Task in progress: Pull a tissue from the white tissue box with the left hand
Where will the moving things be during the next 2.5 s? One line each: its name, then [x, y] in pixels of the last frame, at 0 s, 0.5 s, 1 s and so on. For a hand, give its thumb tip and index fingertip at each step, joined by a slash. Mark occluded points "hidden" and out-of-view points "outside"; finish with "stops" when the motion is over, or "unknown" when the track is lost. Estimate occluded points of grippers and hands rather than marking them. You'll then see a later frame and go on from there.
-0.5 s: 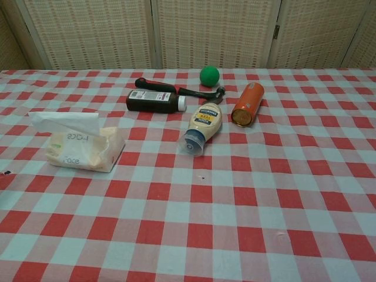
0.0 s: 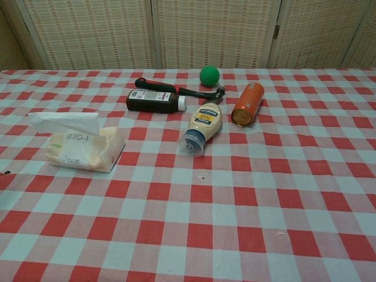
white tissue: [69, 123] [71, 125] [74, 125] [75, 121] [40, 116] [4, 130]
left robot hand: outside [27, 156]/[58, 121] [58, 138]/[81, 107] [57, 124]/[63, 105] [39, 98]/[46, 78] outside

